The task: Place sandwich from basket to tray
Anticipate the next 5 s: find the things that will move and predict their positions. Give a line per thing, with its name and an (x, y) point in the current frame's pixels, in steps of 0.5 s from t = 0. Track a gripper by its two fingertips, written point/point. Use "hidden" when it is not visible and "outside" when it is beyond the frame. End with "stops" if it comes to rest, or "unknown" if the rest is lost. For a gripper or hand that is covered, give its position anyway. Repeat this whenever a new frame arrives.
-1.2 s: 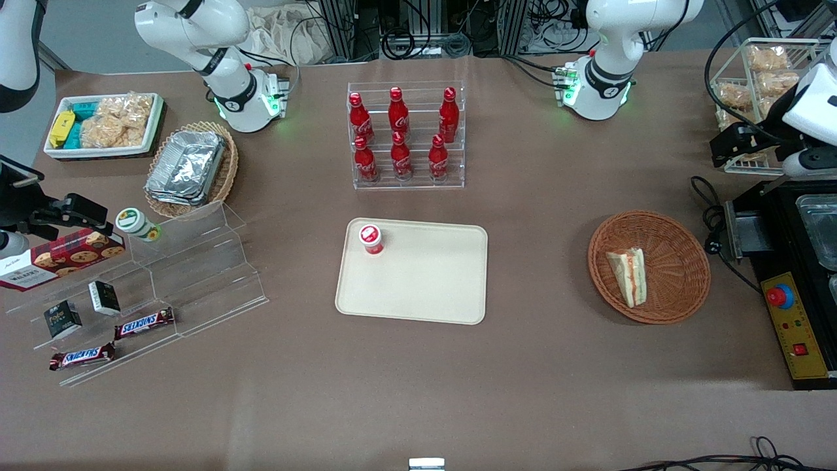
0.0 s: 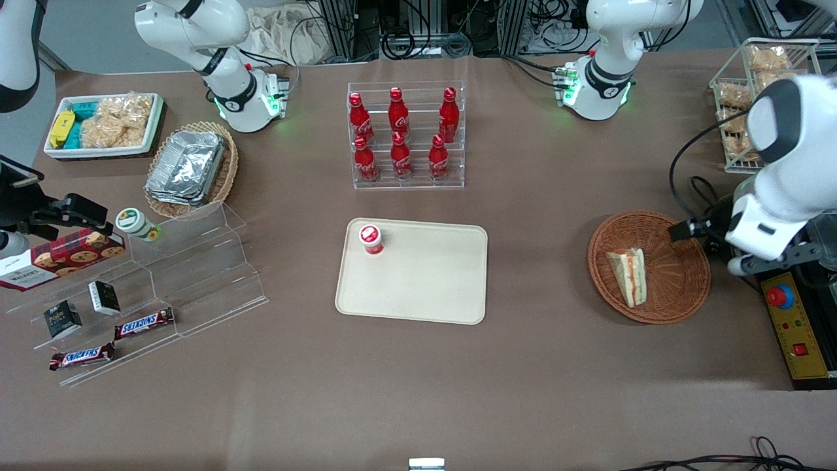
wrapped triangular sandwich: (628, 276) (628, 276) (627, 277) (634, 273) (664, 244) (662, 191) (549, 197) hidden hidden hidden (459, 273)
gripper: (676, 244)/(719, 234) (633, 274)/(668, 264) (617, 279)/(648, 269) (629, 278)/(638, 276) (672, 240)/(679, 239) (663, 177)/(672, 176) (529, 153)/(537, 151) (464, 236)/(470, 235) (459, 269)/(464, 267) (454, 275)/(464, 271) (458, 288)/(491, 268)

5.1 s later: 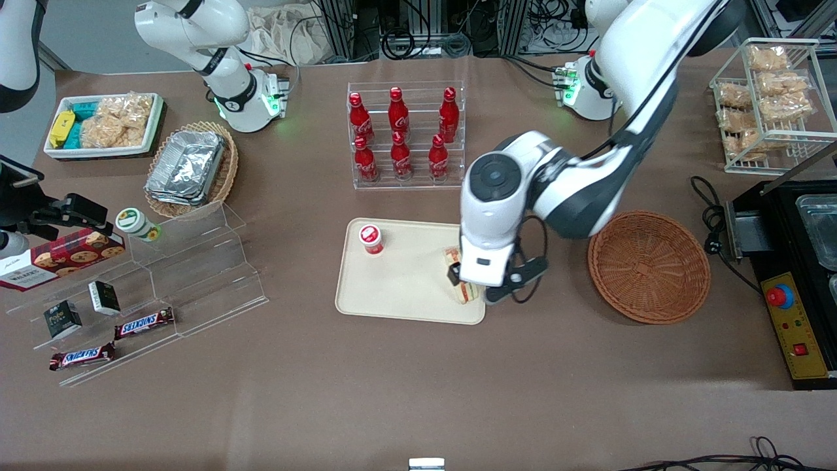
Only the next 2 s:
gripper: (467, 288)/(502, 266) (544, 283)/(578, 255) (620, 261)/(662, 239) (684, 234)/(732, 219) (730, 197)/(781, 188)

